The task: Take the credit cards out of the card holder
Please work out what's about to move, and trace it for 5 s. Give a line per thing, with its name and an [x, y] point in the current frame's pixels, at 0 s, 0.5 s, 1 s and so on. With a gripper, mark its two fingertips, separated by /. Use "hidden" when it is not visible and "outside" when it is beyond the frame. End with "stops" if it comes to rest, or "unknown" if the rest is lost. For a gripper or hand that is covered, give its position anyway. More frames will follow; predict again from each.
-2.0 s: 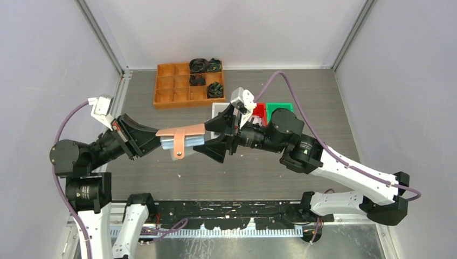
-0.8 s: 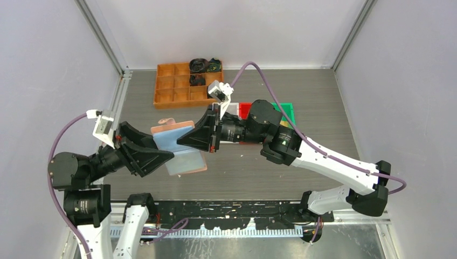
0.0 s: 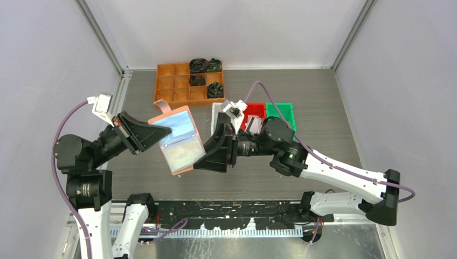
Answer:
salmon leather card holder: [178, 140] [175, 135] [174, 132] [172, 130] [174, 133] [175, 135] [174, 133] [172, 131] stops
left gripper: [171, 129]/[172, 132] [166, 125]/[168, 127] [165, 123]/[165, 127] [164, 122]/[161, 127] [166, 125]/[167, 128] [166, 127]/[168, 130] [165, 124]/[167, 128] [164, 122]/[166, 126] [164, 121]/[165, 124] [163, 120]/[165, 124] [164, 122]/[165, 131]
right gripper: [201, 148]/[193, 167] [201, 151]/[197, 157] [197, 143]/[192, 152] [194, 134]/[186, 147] [195, 126]/[197, 139] [196, 133]/[201, 148] [201, 145]/[198, 162] [200, 146]/[196, 155] [197, 142]/[194, 150] [194, 138]/[190, 145] [191, 137]/[187, 144]

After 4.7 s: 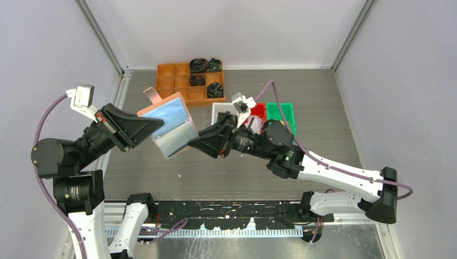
salmon leather card holder: [168, 126] [172, 133] [176, 141] [181, 142] [181, 146] [179, 151] [180, 149] [172, 146] [162, 136] [160, 123] [162, 117]
gold credit card: hidden hidden hidden hidden hidden hidden hidden hidden [171, 148] [172, 136] [174, 131]
left gripper: [163, 120]/[164, 124] [165, 124]/[165, 137] [167, 129]/[166, 151] [163, 137]/[172, 163] [162, 143]/[171, 171] [163, 146]/[166, 175] [161, 144]/[171, 173] [156, 133]/[157, 164] [150, 138]/[152, 145] [151, 127]/[156, 130] [153, 121]/[160, 124]
right gripper: [191, 136]/[188, 144] [190, 137]/[187, 144] [189, 139]/[186, 144] [196, 135]/[195, 145] [199, 136]/[198, 148] [197, 139]/[196, 151] [196, 138]/[196, 149] [188, 139]/[186, 148] [180, 141]/[178, 145] [187, 139]/[186, 146] [195, 135]/[192, 147]

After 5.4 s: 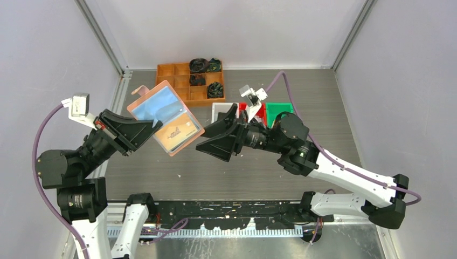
salmon leather card holder: [166, 118] [165, 119] [165, 119] [164, 118] [163, 117] [161, 118] [158, 126] [156, 134] [162, 145] [168, 155] [176, 159]
gold credit card: [176, 132] [175, 134] [175, 134] [175, 133] [175, 132] [175, 132] hidden hidden hidden [169, 160] [172, 161]
left gripper: [155, 120]/[162, 124] [154, 122]/[162, 125] [154, 122]/[161, 125] [153, 122]/[161, 125] [153, 122]/[161, 125] [152, 122]/[161, 127] [150, 125]/[164, 140] [147, 127]/[167, 153] [155, 134]/[172, 160] [162, 141]/[177, 168] [160, 145]/[176, 167]
right gripper: [200, 132]/[196, 148] [197, 131]/[188, 146] [197, 131]/[187, 149] [196, 127]/[188, 146] [192, 122]/[189, 137] [186, 120]/[186, 132] [169, 126]/[169, 135] [152, 133]/[153, 139] [168, 143]/[167, 148] [184, 152]/[182, 156] [194, 155]/[191, 159]

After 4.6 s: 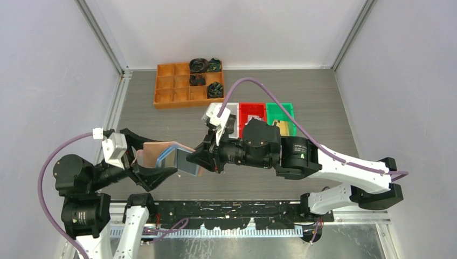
salmon leather card holder: [170, 158] [178, 159] [176, 162] [178, 160] [172, 161] [167, 162] [171, 158] [183, 155] [189, 158] [186, 156] [181, 147]
gold credit card: [169, 160] [173, 161] [171, 165] [171, 162] hidden hidden hidden [176, 156] [182, 159] [179, 157] [175, 148]
left gripper: [164, 142]/[178, 170] [159, 147]/[176, 167] [161, 149]/[174, 165] [166, 149]/[174, 160] [167, 150]/[171, 161] [167, 150]/[170, 160] [163, 139]/[171, 154] [157, 131]/[173, 154] [162, 143]/[176, 163] [166, 150]/[176, 162] [173, 147]/[175, 150]
right gripper: [189, 155]/[186, 159] [196, 155]/[193, 160] [196, 158]/[193, 163] [196, 155]/[194, 160] [191, 146]/[188, 163] [180, 149]/[177, 172] [175, 153]/[171, 168] [184, 155]/[182, 159] [191, 157]/[189, 162] [187, 155]/[186, 160] [194, 138]/[191, 146]

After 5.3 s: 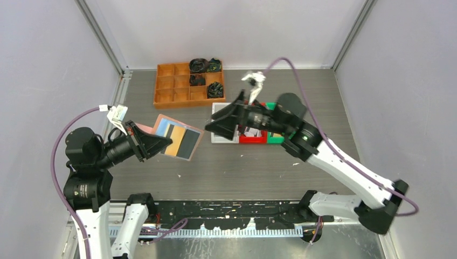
salmon leather card holder: [176, 137] [174, 131] [171, 127] [168, 126] [172, 127] [173, 128] [174, 129] [174, 130] [173, 129] [173, 127] [172, 125]
gold credit card: [173, 140] [171, 133] [172, 130] [172, 129] [172, 130] [173, 130] [174, 131] [175, 132] [177, 131] [178, 130] [182, 128]
left gripper: [171, 139]/[173, 142] [171, 131]/[172, 134] [171, 129]/[172, 131] [171, 127]/[172, 130] [171, 128]/[172, 131] [172, 129]/[173, 132] [172, 129]/[174, 132] [173, 129]/[174, 132] [172, 127]/[174, 130] [171, 126]/[173, 129] [170, 124]/[172, 127]
right gripper: [211, 117]/[204, 128] [193, 121]/[190, 125] [184, 126]/[182, 130] [180, 125]/[178, 129] [179, 125]/[177, 129] [185, 126]/[183, 129] [182, 126]/[180, 129] [184, 127]/[182, 130] [184, 127]/[182, 130] stops

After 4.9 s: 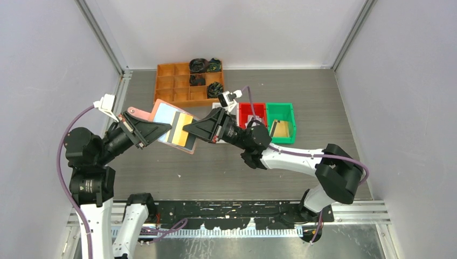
salmon leather card holder: [173, 126] [169, 123] [169, 127] [173, 130] [175, 132] [176, 132] [177, 134] [181, 142] [183, 150] [177, 140] [177, 130]
gold credit card: [179, 129] [209, 121] [257, 107] [280, 128] [280, 128] [281, 129] [280, 129] [280, 129] hidden hidden [280, 129]
left gripper: [171, 125]/[172, 127] [168, 124]/[169, 127] [168, 128]/[169, 131] [170, 131]/[172, 134] [171, 133]/[172, 136] [171, 134]/[173, 137] [173, 135]/[174, 138] [175, 144]/[176, 147] [175, 152]/[176, 155] [160, 142]/[177, 164] [165, 142]/[178, 157]
right gripper: [184, 126]/[182, 129] [214, 119]/[212, 121] [259, 104]/[258, 106] [281, 122]/[279, 124] [278, 121]/[279, 123] [276, 122]/[285, 124] [264, 92]/[256, 99] [205, 114]/[205, 133] [188, 141]/[184, 155] [180, 136]/[177, 141] [181, 125]/[179, 129]

